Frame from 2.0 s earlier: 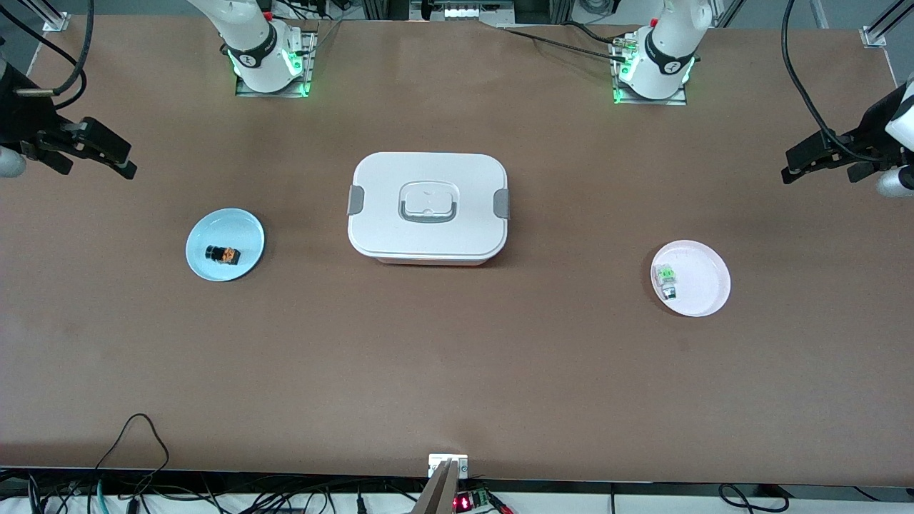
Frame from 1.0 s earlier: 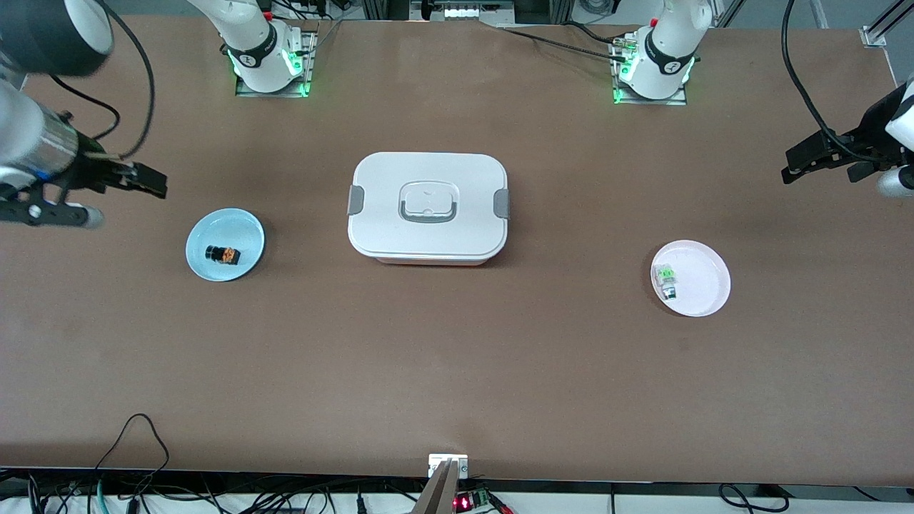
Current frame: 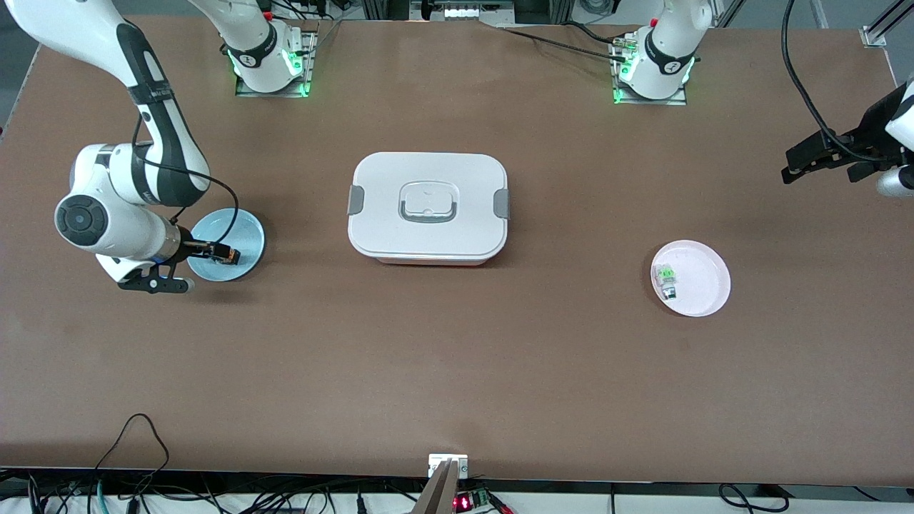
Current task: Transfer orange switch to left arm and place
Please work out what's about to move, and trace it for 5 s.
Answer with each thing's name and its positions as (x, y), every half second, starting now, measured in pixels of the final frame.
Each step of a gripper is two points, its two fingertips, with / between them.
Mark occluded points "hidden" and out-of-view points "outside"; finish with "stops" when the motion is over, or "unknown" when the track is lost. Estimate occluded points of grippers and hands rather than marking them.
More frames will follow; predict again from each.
orange and black switch: (223, 254) (223, 254) (223, 254) (223, 254) (223, 254) (214, 257) (264, 256) (342, 242) (424, 213) (479, 186) (498, 173)
robot's left gripper: (785, 179)/(845, 177) (788, 179)/(848, 177) (789, 178)/(849, 177) (787, 169)/(843, 170) (763, 151)/(797, 158) (719, 161)/(729, 172) (643, 180)/(651, 189) (597, 191)/(607, 197) (567, 196)/(575, 190) (539, 205)/(549, 189) (534, 212)/(544, 191)
robot's right gripper: (183, 251)/(223, 254) (193, 255)/(231, 258) (202, 257)/(239, 259) (207, 257)/(238, 259) (205, 260)/(233, 260) (194, 270)/(226, 265) (255, 268)/(282, 254) (333, 262)/(358, 239) (416, 236)/(443, 203) (481, 207)/(508, 171) (491, 203)/(518, 167)

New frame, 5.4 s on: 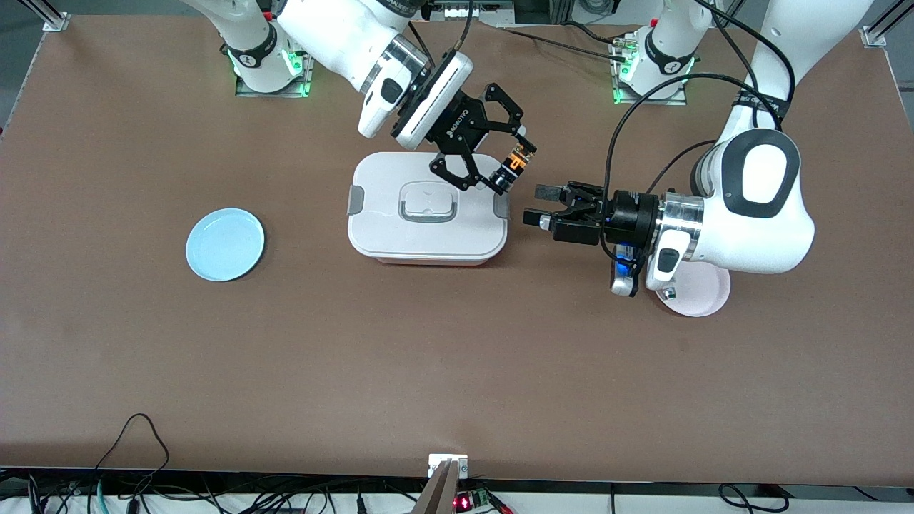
orange and black switch: (513, 164) (513, 164) (513, 164) (513, 164) (516, 161) (564, 180) (612, 199) (676, 202) (712, 199) (714, 228) (714, 261)
robot's left gripper: (524, 215)/(535, 192) (523, 206)/(532, 184) (505, 188)/(518, 169) (496, 172)/(507, 160) (498, 167)/(506, 159) (526, 183)/(530, 173) (588, 215)/(596, 205) (665, 211)/(683, 207) (696, 196)/(717, 192) (704, 234)/(724, 231) (703, 267)/(721, 265)
robot's right gripper: (503, 191)/(533, 153) (503, 191)/(532, 154) (503, 191)/(532, 154) (503, 191)/(533, 153) (506, 188)/(536, 150) (499, 188)/(539, 136) (492, 189)/(530, 139) (363, 232)/(398, 197) (225, 232)/(264, 208) (158, 218)/(208, 205) (135, 191)/(188, 186)

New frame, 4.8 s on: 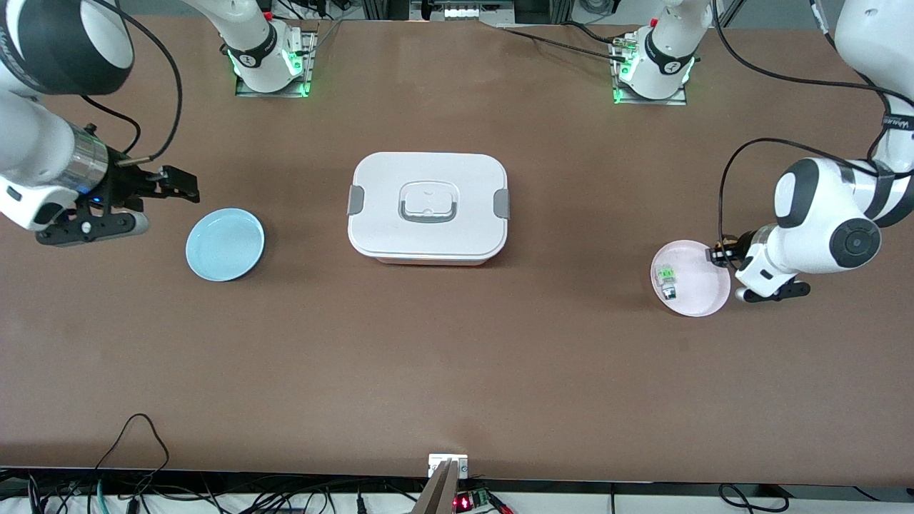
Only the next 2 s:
orange and black switch: (724, 250) (707, 271) (701, 279) stops
robot's left gripper: (710, 253)/(728, 250) (695, 276)/(713, 275) (687, 288)/(712, 286) (717, 286)/(761, 283) (750, 245)/(805, 241)
robot's right gripper: (145, 207)/(196, 198) (133, 186)/(186, 182) (120, 187)/(174, 183) (112, 191)/(169, 192) (113, 193)/(169, 194)

